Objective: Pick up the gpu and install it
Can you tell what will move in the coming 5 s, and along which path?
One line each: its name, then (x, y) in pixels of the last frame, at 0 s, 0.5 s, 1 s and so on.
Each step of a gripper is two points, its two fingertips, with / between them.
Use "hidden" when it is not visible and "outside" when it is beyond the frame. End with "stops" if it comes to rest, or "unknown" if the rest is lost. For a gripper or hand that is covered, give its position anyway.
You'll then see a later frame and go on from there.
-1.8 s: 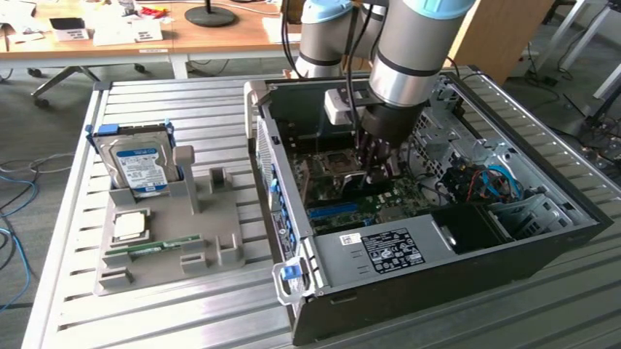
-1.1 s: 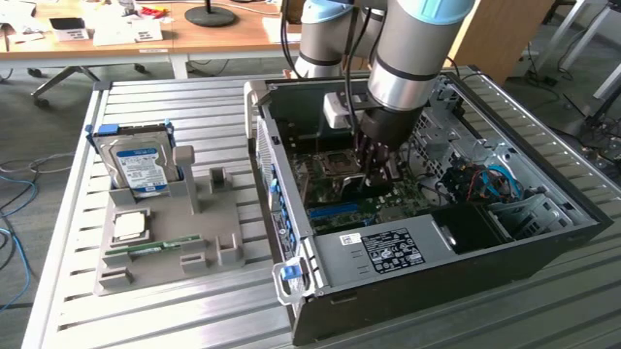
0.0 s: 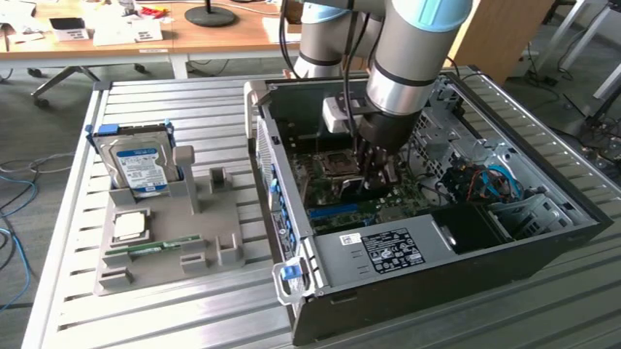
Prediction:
graphics card with metal bracket: (339, 192) (337, 193) (336, 194) (335, 195) (334, 195) (333, 195) (333, 195) (332, 196) (331, 198) stops
gripper: (361, 184)/(364, 192) (360, 185)/(363, 194) (358, 186)/(361, 195) (356, 187)/(359, 195) (356, 187)/(359, 195) (355, 187)/(358, 195) (354, 187)/(357, 195) (353, 188)/(356, 196) (353, 189)/(356, 197) stops

